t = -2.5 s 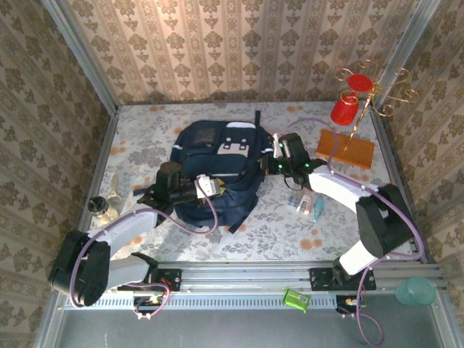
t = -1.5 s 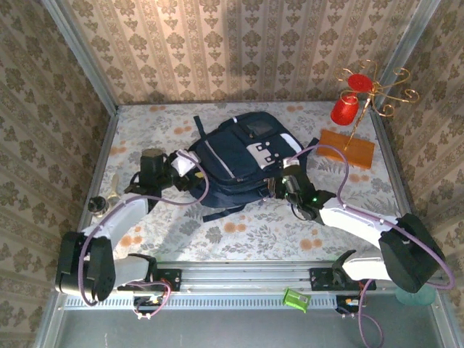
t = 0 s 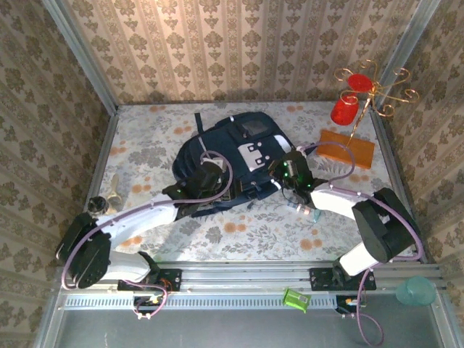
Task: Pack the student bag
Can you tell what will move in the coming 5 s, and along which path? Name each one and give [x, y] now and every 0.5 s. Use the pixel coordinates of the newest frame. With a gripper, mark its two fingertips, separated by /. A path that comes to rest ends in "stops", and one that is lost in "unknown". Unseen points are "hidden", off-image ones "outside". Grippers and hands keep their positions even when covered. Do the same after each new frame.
robot's left gripper: [227, 185]/[238, 184] [219, 184]/[232, 182] [218, 185]/[232, 183] [220, 189]/[232, 187] [210, 186]/[225, 184] [201, 180]/[221, 179] [194, 178]/[215, 178] [192, 171]/[212, 169] [172, 164]/[186, 161] [193, 173]/[204, 173] [198, 176]/[204, 176]
robot's right gripper: [273, 166]/[273, 167] [263, 166]/[264, 167] [287, 147]/[306, 156] [287, 155]/[291, 157] [286, 162]/[287, 163] [285, 162]/[286, 162] [285, 162]/[286, 162] [286, 162]/[287, 162] [289, 164]/[290, 164] stops

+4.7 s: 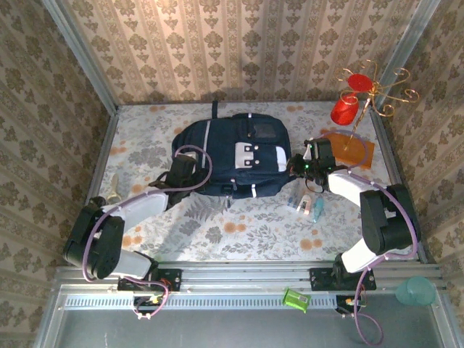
robot's left gripper: [196, 177]/[205, 176] [198, 176]/[201, 176] [198, 176]/[198, 176] [205, 187]/[205, 187] [206, 188]/[207, 188] [206, 190]/[210, 190] [208, 188]/[208, 188] [220, 192]/[221, 192] [218, 196]/[218, 196] [206, 189]/[206, 189] [222, 199]/[222, 199]
robot's right gripper: [289, 165]/[290, 165] [289, 165]/[290, 166] [292, 160]/[292, 161] [292, 147]/[294, 148] [282, 143]/[292, 144] [281, 151]/[290, 151] [278, 157]/[288, 158] [233, 175]/[247, 177] [241, 177]/[241, 177] [254, 176]/[255, 176] [258, 169]/[268, 170]

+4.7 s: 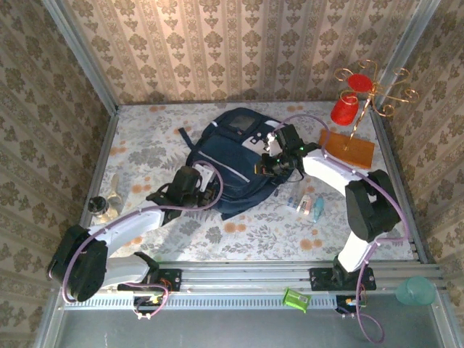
robot's left gripper: [211, 190]/[212, 190] [225, 200]/[226, 200] [227, 201]/[227, 201] [222, 197]/[222, 197] [207, 190]/[207, 190] [218, 197]/[218, 197] [216, 197]/[216, 197] [206, 184]/[206, 184] [202, 176]/[207, 178] [216, 168]/[231, 183] [244, 160]/[251, 177]
robot's right gripper: [257, 171]/[258, 171] [260, 177]/[273, 180] [254, 188]/[261, 190] [263, 185]/[264, 185] [276, 175]/[277, 175] [272, 180]/[284, 183] [277, 179]/[278, 179] [278, 174]/[279, 174] [279, 171]/[279, 171] [275, 166]/[276, 166] [272, 162]/[272, 163]

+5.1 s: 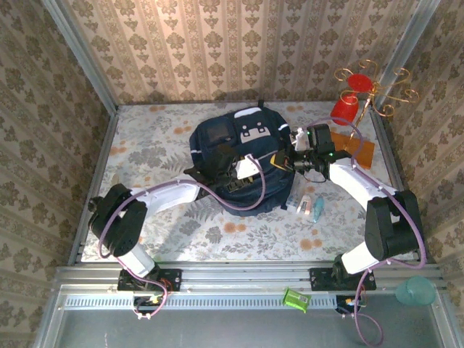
navy blue backpack: [241, 159] [235, 162] [227, 166] [223, 167] [223, 168] [221, 171] [222, 175] stops
small pink and white stapler: [304, 204] [304, 204] [304, 204] [305, 203] [296, 195] [251, 180] [227, 170] [218, 170] stops
clear plastic case: [295, 197] [295, 197] [295, 197] [295, 196] [296, 194] hidden hidden hidden [296, 193] [298, 193] [281, 178]
robot's left gripper: [245, 163]/[250, 176] [232, 157]/[232, 158] [212, 164]/[213, 165] [213, 165]/[213, 166] [213, 166]/[214, 166] [219, 160]/[219, 160] [220, 156]/[220, 156] [216, 151]/[217, 151] stops
robot's right gripper: [272, 162]/[272, 162] [287, 169]/[304, 173] [298, 203]/[315, 207] [299, 203]/[310, 206] [304, 197]/[313, 199] [244, 181]/[252, 181] [223, 166]/[233, 171] [234, 171]/[248, 175] [295, 184]/[315, 192] [295, 190]/[306, 193] [279, 172]/[287, 174]

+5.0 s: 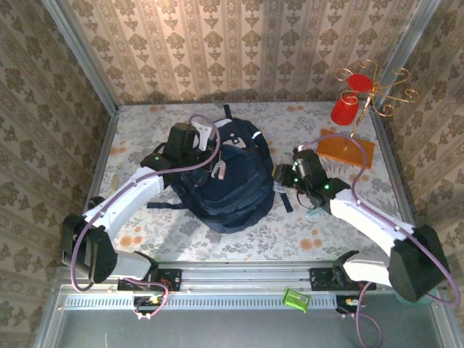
clear plastic case: [281, 178] [234, 176] stops
teal correction tape pen: [318, 209] hidden [318, 209] [318, 209] [318, 209] [318, 209] [313, 207] [269, 180] [220, 179] [217, 180] [217, 180]
robot's right gripper: [278, 172]/[286, 174] [226, 172]/[234, 175] [226, 158]/[239, 167] [243, 161]/[260, 167] [312, 197]/[332, 209] [311, 205]/[323, 212] [312, 203]/[317, 206] [265, 175]/[269, 176] [216, 175]/[221, 178] [217, 173]/[227, 178] [253, 171]/[269, 174]

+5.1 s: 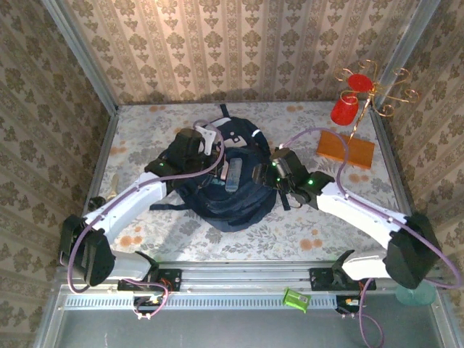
robot's left gripper: [222, 155]/[223, 155] [230, 175]/[230, 175] [243, 171]/[254, 175] [197, 176]/[211, 175] [207, 181]/[216, 180] [218, 182]/[219, 182] stops
robot's right gripper: [259, 172]/[275, 175] [265, 168]/[267, 168] [274, 151]/[279, 152] [251, 182]/[264, 179] [248, 183]/[256, 183] [255, 167]/[265, 165] [232, 205]/[244, 200] [229, 210]/[240, 207] [231, 208]/[239, 207] [231, 205]/[235, 204] [233, 203]/[234, 203]

